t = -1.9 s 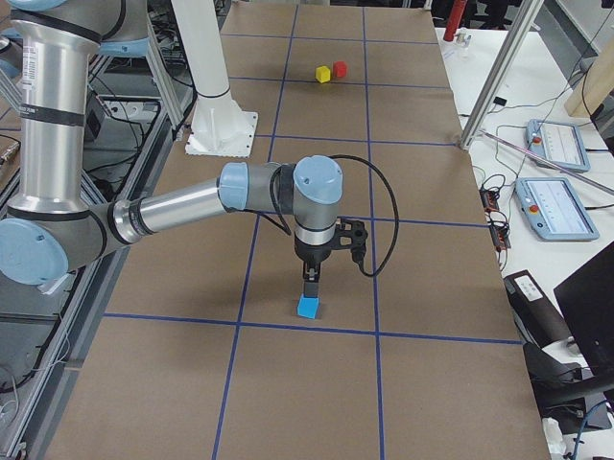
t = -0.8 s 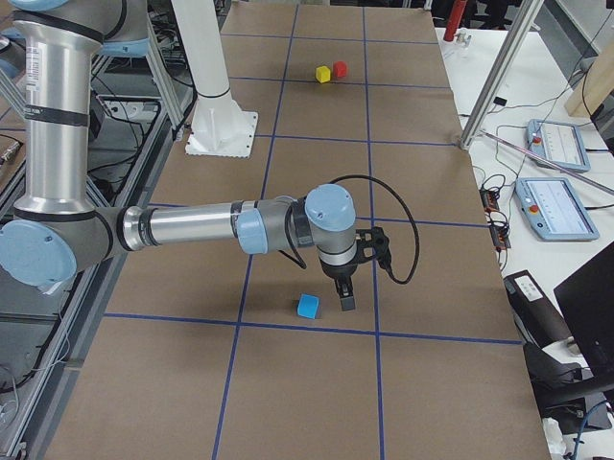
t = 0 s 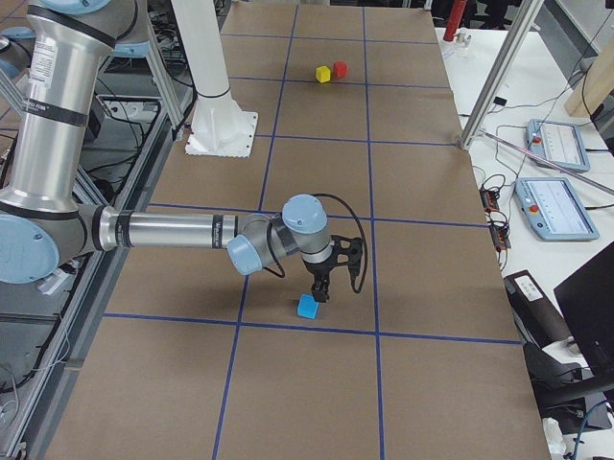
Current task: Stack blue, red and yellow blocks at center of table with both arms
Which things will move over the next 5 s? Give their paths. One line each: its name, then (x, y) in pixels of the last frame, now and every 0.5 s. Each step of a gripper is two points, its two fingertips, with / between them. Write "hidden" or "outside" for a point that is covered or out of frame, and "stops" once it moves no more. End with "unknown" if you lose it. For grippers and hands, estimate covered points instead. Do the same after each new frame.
blue block: (308, 307) (308, 307) (308, 307) (308, 307) (309, 303) (317, 281) (335, 229) (352, 176) (357, 148) (350, 140) (342, 133)
robot's right gripper: (330, 267)/(326, 297) (317, 283)/(308, 310) (315, 288)/(305, 315) (310, 294)/(301, 321) (310, 298)/(305, 318) (320, 277)/(319, 291) (356, 221)/(359, 234) (366, 171)/(367, 182) (353, 137)/(352, 146) (345, 131)/(344, 139) (342, 130)/(341, 138)

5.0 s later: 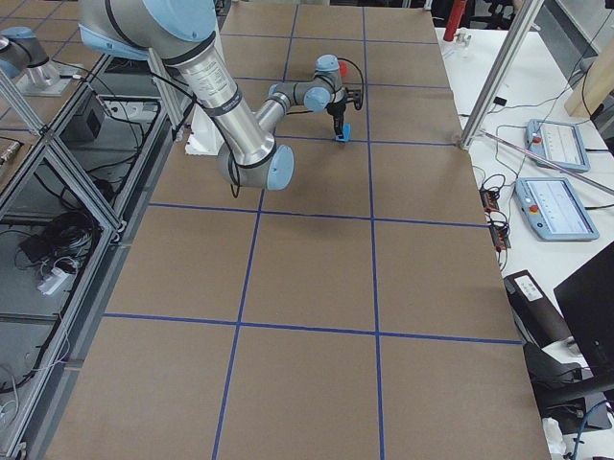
red block: (340, 69) hidden hidden hidden (340, 69) (340, 69) (340, 69) (340, 69) (340, 69) (344, 66) (354, 59)
robot's left gripper: outside outside outside/(367, 3) (369, 28)/(362, 34) (351, 50)/(339, 55) (342, 54)/(328, 58) (346, 61)/(332, 66) (349, 65)/(334, 69) (348, 66)/(333, 70) (346, 69)/(335, 72) (352, 63)/(344, 65)
robot's right gripper: (342, 130)/(341, 139) (349, 118)/(348, 133) (373, 119)/(372, 136) (391, 142)/(395, 162) (386, 191)/(397, 214) (371, 226)/(384, 251) (369, 231)/(382, 257) stops

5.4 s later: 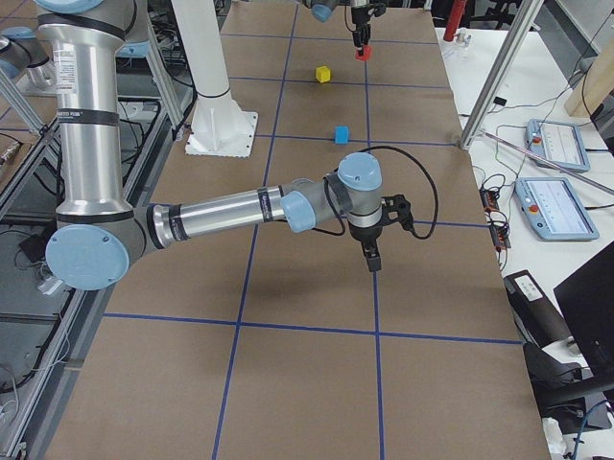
red block: (363, 53) (355, 76) (348, 100) (341, 123) stops
robot's left gripper: (364, 54)/(360, 57) (360, 77)/(359, 82) (344, 108)/(344, 115) (340, 121)/(340, 129) (341, 122)/(342, 130) (342, 122)/(343, 130) (344, 123)/(345, 131) (345, 123)/(345, 131) (344, 122)/(344, 130) stops
robot's right gripper: (365, 240)/(374, 268) (349, 264)/(353, 295) stops

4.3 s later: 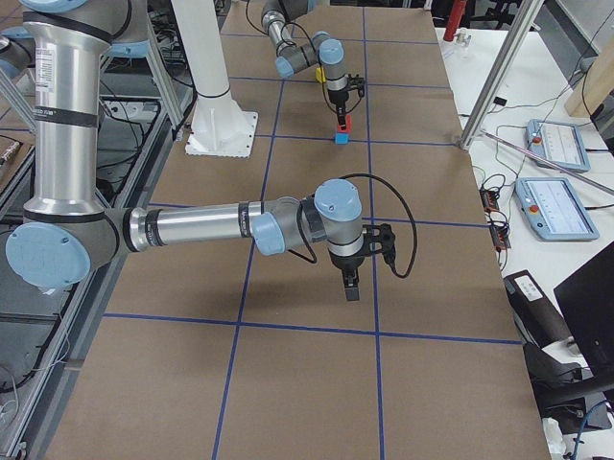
yellow block: (323, 74) (323, 74) (323, 74) (323, 74) (323, 74) (323, 74) (323, 74) (324, 74) (325, 74) (328, 79) (332, 90)
robot's left gripper: (343, 122)/(343, 130) (343, 122)/(343, 131) (344, 107)/(342, 120) (354, 71)/(344, 81) (345, 58)/(331, 64) (336, 62)/(323, 67) (332, 68)/(319, 72) (329, 72)/(316, 76) (327, 76)/(319, 78) (335, 74)/(329, 77) (345, 79)/(342, 83)

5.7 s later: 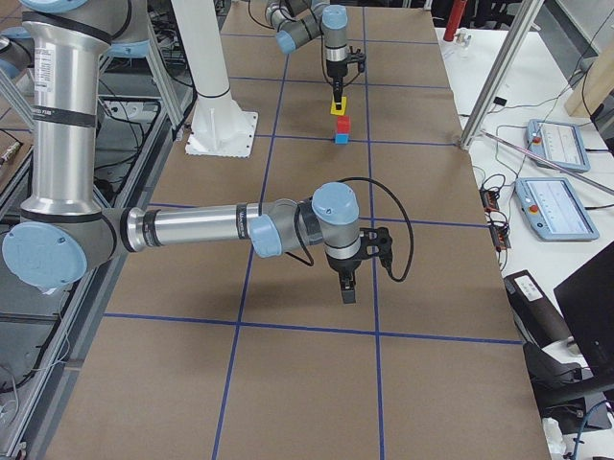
robot's left gripper: (339, 103)/(338, 110) (339, 109)/(339, 116) (342, 109)/(341, 117) (343, 110)/(343, 117) (344, 110)/(344, 118) (344, 111)/(344, 119) (345, 106)/(345, 120) (352, 82)/(349, 95) (374, 17)/(365, 28) outside outside
robot's right gripper: (348, 267)/(351, 298) (350, 266)/(353, 297) (351, 264)/(354, 296) (351, 264)/(355, 296) (351, 264)/(355, 296) (351, 265)/(354, 296) (351, 265)/(354, 296) (352, 265)/(355, 297) (345, 274)/(344, 308) (336, 284)/(334, 317) (335, 290)/(332, 323)

